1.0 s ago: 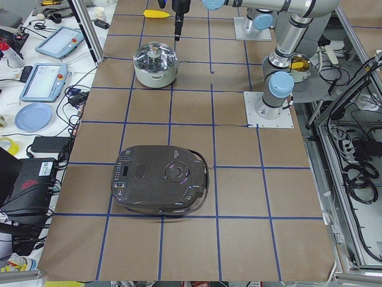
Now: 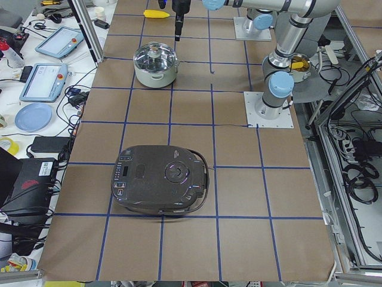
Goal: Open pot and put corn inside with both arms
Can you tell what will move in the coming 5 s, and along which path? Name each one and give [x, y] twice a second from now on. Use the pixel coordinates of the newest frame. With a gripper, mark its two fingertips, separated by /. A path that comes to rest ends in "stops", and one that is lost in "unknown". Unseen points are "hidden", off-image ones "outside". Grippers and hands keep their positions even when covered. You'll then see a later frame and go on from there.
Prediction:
robot's left gripper: [177, 43]/[178, 32] [177, 43]/[178, 32] [177, 43]/[177, 32] [176, 43]/[177, 32] [176, 44]/[177, 33] [172, 46]/[173, 35] [163, 51]/[164, 40] [159, 55]/[159, 44] [155, 58]/[155, 47] [154, 59]/[155, 49] [153, 56]/[153, 50]
robot's right gripper: outside outside outside [157, 3]/outside [154, 12]/[156, 5] [153, 20]/[154, 13] [152, 21]/[154, 15] [153, 21]/[154, 16] [154, 14]/[155, 12] [153, 13]/[153, 11] [150, 16]/[150, 14]

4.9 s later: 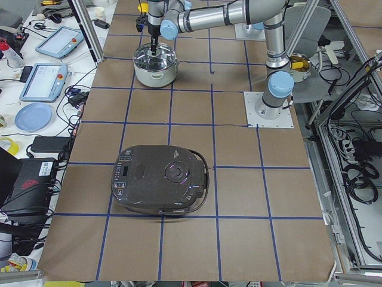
glass pot lid: [155, 56] [150, 62] [148, 74] [151, 98] [156, 116] [162, 123] stops
yellow corn cob: [152, 8] hidden hidden hidden [159, 47] [159, 55] [156, 61] [154, 66] stops
robot's left gripper: [153, 57]/[154, 51] [151, 54]/[151, 48] [147, 70]/[148, 64] [150, 99]/[153, 92] [154, 118]/[157, 111] [161, 124]/[164, 117] [161, 125]/[165, 117] [155, 116]/[162, 104] [158, 82]/[162, 69] [170, 53]/[172, 41] [175, 46]/[177, 35]
robot's right gripper: [150, 15]/[150, 13] [151, 21]/[151, 18] [156, 30]/[156, 27] [158, 41]/[159, 38] [156, 55]/[157, 52] [156, 60]/[158, 55] [155, 57]/[159, 48] [153, 30]/[155, 21] [165, 5]/outside outside outside

